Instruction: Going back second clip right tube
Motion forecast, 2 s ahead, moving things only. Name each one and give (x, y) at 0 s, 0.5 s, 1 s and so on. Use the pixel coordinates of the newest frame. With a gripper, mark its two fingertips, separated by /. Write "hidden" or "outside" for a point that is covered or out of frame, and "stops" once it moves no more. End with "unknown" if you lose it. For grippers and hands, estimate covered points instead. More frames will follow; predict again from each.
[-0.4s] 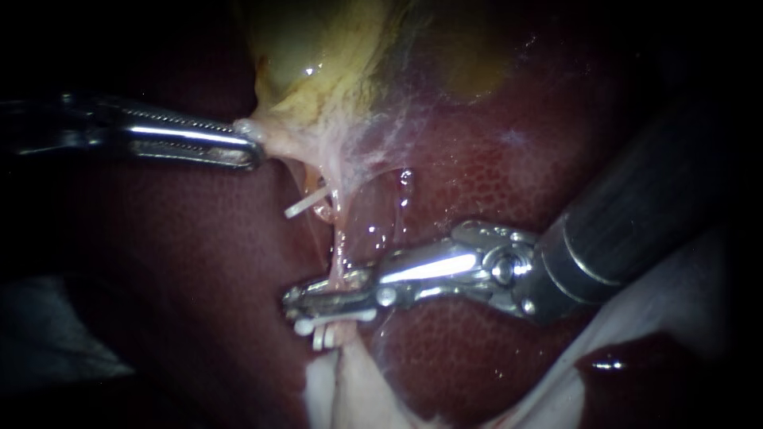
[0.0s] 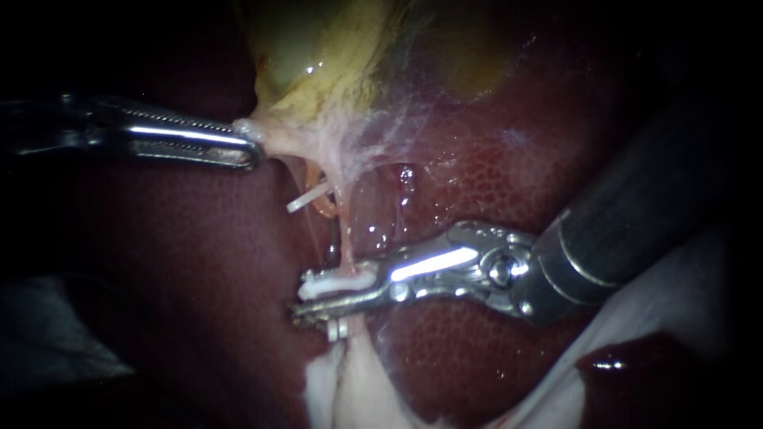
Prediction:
white surgical clip: (340, 290) (359, 282) (354, 287) stops
right gripper: (291, 310)/(294, 322) (337, 249)/(322, 288) (390, 235)/(378, 286) (398, 226)/(386, 285) (436, 213)/(430, 285)

